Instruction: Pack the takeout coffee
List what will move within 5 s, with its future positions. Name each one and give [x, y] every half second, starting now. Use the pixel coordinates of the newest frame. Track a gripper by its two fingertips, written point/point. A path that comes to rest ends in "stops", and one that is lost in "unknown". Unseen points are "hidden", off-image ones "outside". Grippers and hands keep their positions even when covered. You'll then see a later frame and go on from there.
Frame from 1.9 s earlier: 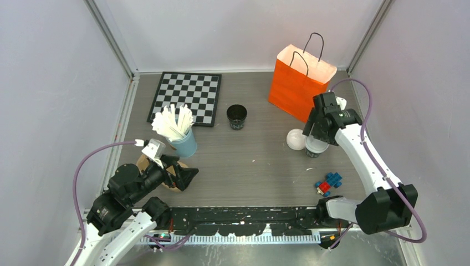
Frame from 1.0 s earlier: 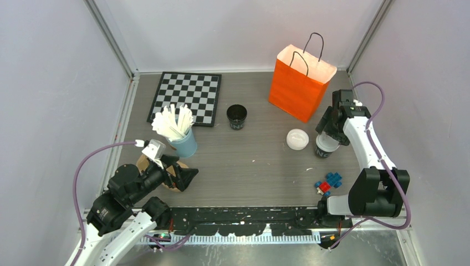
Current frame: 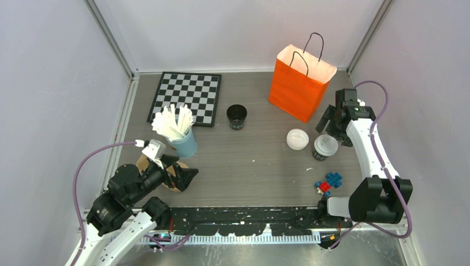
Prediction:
orange paper bag: [302, 83] [302, 83] [302, 83] [302, 83] [302, 83] [302, 83] [303, 83] [312, 84] [297, 94] [254, 147] [247, 155]
robot's left gripper: [180, 157]/[198, 168] [180, 157]/[198, 168] [178, 157]/[197, 167] [167, 158]/[184, 162] [175, 159]/[194, 156] [181, 158]/[200, 156] [183, 154]/[203, 153] [182, 152]/[203, 152] [180, 147]/[202, 147] [175, 135]/[198, 133] [172, 140]/[197, 139]
robot's right gripper: [322, 133]/[342, 144] [316, 120]/[334, 132] [321, 102]/[338, 117] [325, 77]/[340, 93] [329, 70]/[344, 85] [324, 73]/[335, 84] [331, 76]/[332, 77] [335, 63]/[335, 63] [325, 67]/[325, 67] [283, 121]/[283, 121] [274, 127]/[276, 129]

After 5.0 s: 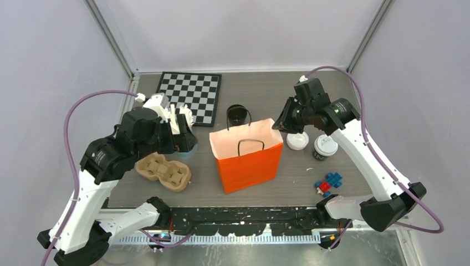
orange paper bag: [247, 155] [255, 156] stops
robot's left gripper: [173, 140]/[197, 139] [185, 144]/[206, 140] [157, 150]/[179, 135] [154, 175]/[163, 159] [156, 167]/[161, 158] [158, 175]/[163, 166] [159, 175]/[164, 165] [159, 173]/[163, 164] stops
robot's right gripper: [274, 127]/[277, 128] [284, 127]/[284, 128] [278, 118]/[297, 123] [290, 119]/[313, 121] [294, 120]/[319, 120] [294, 121]/[319, 119] [294, 120]/[319, 119] [293, 119]/[318, 118] [293, 119]/[318, 118] [290, 115]/[315, 114] [288, 116]/[312, 114]

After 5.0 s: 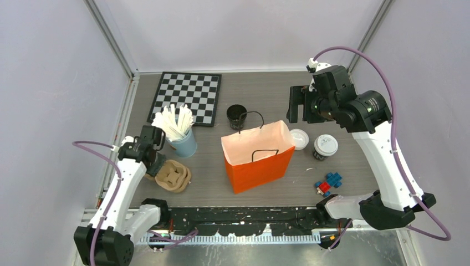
brown pulp cup carrier: [161, 170] [160, 171] [164, 172] [164, 172] [163, 172] [162, 171] [156, 170] [150, 162] [155, 140] [171, 112] [204, 108]
robot's left gripper: [156, 171]/[160, 165] [156, 173]/[159, 167] [160, 174]/[163, 167] [160, 175]/[164, 167] [160, 173]/[163, 167] [158, 172]/[162, 166] [150, 171]/[154, 164] [144, 164]/[150, 158] [151, 139]/[158, 137] [170, 109]/[176, 109] [200, 100]/[205, 104]
robot's right gripper: [288, 116]/[312, 114] [288, 116]/[312, 115] [288, 117]/[312, 116] [288, 118]/[312, 116] [288, 118]/[312, 117] [288, 119]/[312, 118] [288, 117]/[312, 116] [284, 110]/[308, 110] [281, 110]/[304, 112] [279, 119]/[301, 123] [283, 126]/[305, 130]

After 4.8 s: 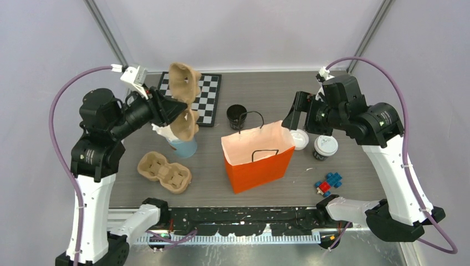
brown pulp cup carrier: [184, 101] [247, 121] [261, 127] [264, 134] [261, 140] [258, 146] [256, 151] [253, 155] [252, 158] [252, 162] [251, 165]
robot's left gripper: [181, 101]/[187, 103] [242, 119]/[246, 125] [258, 121]/[263, 128] [262, 130]/[266, 137] [258, 135]/[262, 143] [257, 140]/[260, 147] [254, 144]/[258, 151] [251, 148]/[255, 154] [249, 151]/[252, 158] [247, 149]/[253, 162] [248, 141]/[257, 156]
robot's right gripper: [283, 124]/[305, 128] [286, 128]/[309, 131] [293, 132]/[316, 135] [294, 134]/[317, 137] [299, 141]/[322, 144] [299, 141]/[321, 144] [299, 140]/[321, 143] [298, 140]/[321, 143] [298, 140]/[321, 143] [298, 140]/[320, 143] [295, 138]/[317, 141]

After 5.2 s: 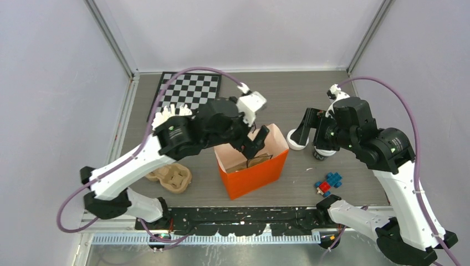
orange paper bag: [252, 161] [252, 161] [252, 161] [255, 159] [257, 158] [254, 156] [247, 152] stops
robot's left gripper: [245, 125]/[265, 145] [204, 129]/[229, 138] [191, 144]/[213, 151] [204, 153]/[220, 155] [220, 155]/[234, 155] [222, 146]/[222, 146] [205, 137]/[221, 140] [191, 141]/[216, 146] [193, 138]/[215, 144] stops
robot's right gripper: [292, 136]/[313, 140] [277, 127]/[295, 129] [268, 134]/[282, 131] [284, 134]/[284, 134] [279, 135]/[292, 134] [288, 130]/[314, 129] [289, 126]/[315, 128] [307, 124]/[331, 132] [301, 123]/[321, 131] [318, 131]/[338, 143] [321, 135]/[341, 147]

